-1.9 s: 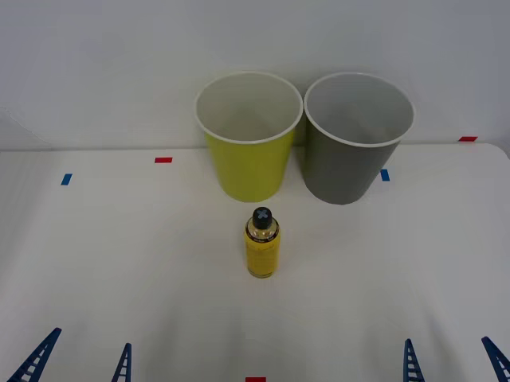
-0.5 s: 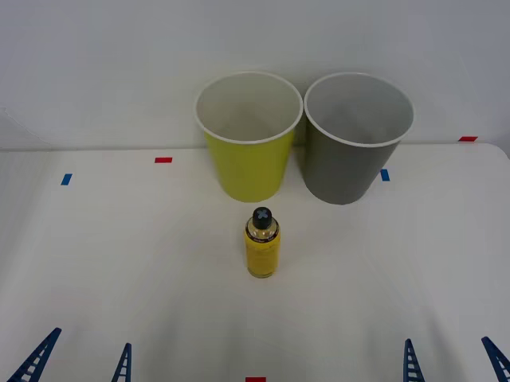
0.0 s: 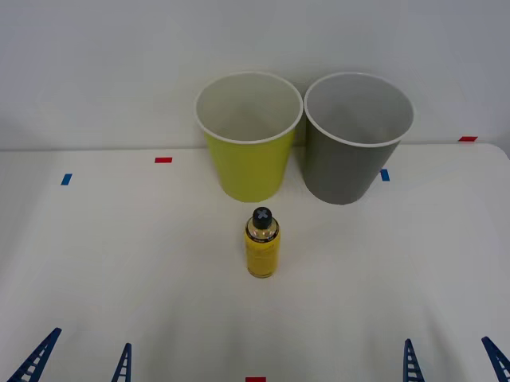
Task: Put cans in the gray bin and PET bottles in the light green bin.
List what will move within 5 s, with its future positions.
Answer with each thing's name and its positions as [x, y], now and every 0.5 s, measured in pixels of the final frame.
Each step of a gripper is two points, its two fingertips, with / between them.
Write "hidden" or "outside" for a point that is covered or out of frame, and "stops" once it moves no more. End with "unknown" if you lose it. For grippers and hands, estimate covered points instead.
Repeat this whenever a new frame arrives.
robot's left gripper: [125, 347]/[60, 333] [125, 347]/[60, 333] [125, 347]/[60, 333] [125, 347]/[60, 333] [125, 347]/[60, 333] [125, 347]/[60, 333] [130, 356]/[67, 337] [187, 333]/[139, 298] [229, 307]/[188, 266] [252, 278]/[212, 240] [270, 261]/[230, 226]

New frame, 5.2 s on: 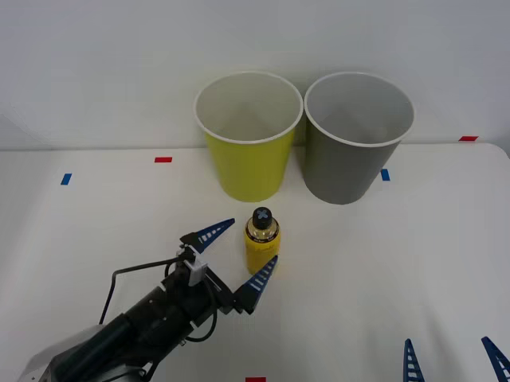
yellow-labelled PET bottle with black cap: [262, 244] [262, 244] [265, 245] [268, 247] [272, 248] [242, 215] [212, 181] [183, 137] [155, 74] [192, 40] [225, 38]
robot's left gripper: [274, 258]/[235, 223] [286, 253]/[246, 219] [298, 249]/[258, 215] [291, 237]/[274, 223] [292, 234]/[282, 226] [268, 212]/[259, 203] [238, 168]/[228, 161] [198, 119]/[186, 114] [181, 46]/[168, 42] [216, 12]/[204, 11] [256, 3]/[244, 2]

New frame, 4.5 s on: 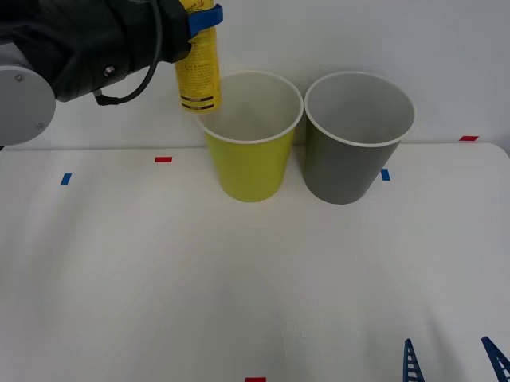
yellow-labelled PET bottle with black cap: [194, 38] [228, 38] [253, 38] [251, 75] [239, 154] [237, 156] [238, 157] [248, 157] [256, 157] [251, 161] [252, 159]
robot's left gripper: [219, 11]/[207, 9] [258, 4]/[245, 3] [275, 15]/[262, 13] [283, 15]/[253, 8] [288, 3]/outside [242, 13]/outside [192, 81]/[136, 70] [168, 148]/[114, 140] [148, 169]/[96, 171] [132, 203]/[78, 204] [120, 241]/[64, 240]

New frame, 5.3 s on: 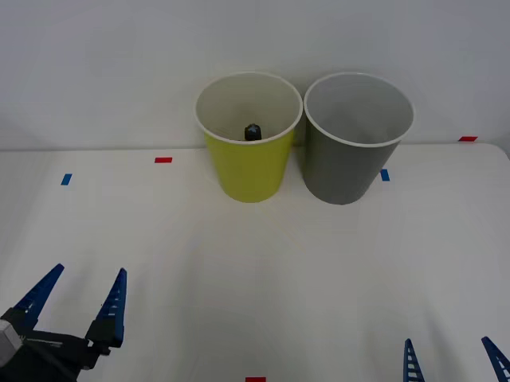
robot's left gripper: [121, 271]/[63, 266] [126, 318]/[63, 307] [111, 351]/[38, 340] [101, 369]/[26, 358] outside/[29, 377] stops

